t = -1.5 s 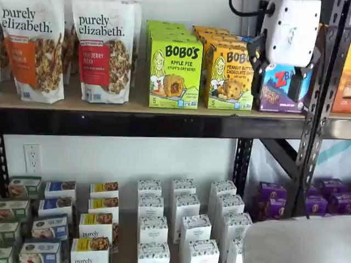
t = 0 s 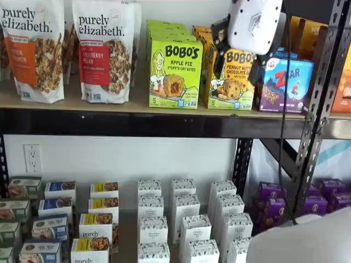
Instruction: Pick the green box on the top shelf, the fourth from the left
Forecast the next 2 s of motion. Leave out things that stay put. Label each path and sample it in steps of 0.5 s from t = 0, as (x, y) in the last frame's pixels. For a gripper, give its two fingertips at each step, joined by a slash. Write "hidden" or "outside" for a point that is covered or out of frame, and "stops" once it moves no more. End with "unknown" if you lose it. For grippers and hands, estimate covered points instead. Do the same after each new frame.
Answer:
white gripper with black fingers: (217, 74)/(253, 84) (205, 69)/(240, 78) (197, 62)/(231, 71) (189, 55)/(222, 65) (183, 49)/(215, 60)

